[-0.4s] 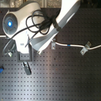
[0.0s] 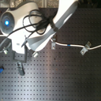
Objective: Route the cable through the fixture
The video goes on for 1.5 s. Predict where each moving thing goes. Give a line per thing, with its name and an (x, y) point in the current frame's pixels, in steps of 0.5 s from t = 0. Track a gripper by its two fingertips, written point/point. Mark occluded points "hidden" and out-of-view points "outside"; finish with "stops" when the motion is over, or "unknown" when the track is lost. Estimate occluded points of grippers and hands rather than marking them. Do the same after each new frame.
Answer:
robot's right gripper: (27, 37)/(27, 36) (23, 41)/(24, 40) (22, 39)/(22, 38) (23, 39)/(23, 38)

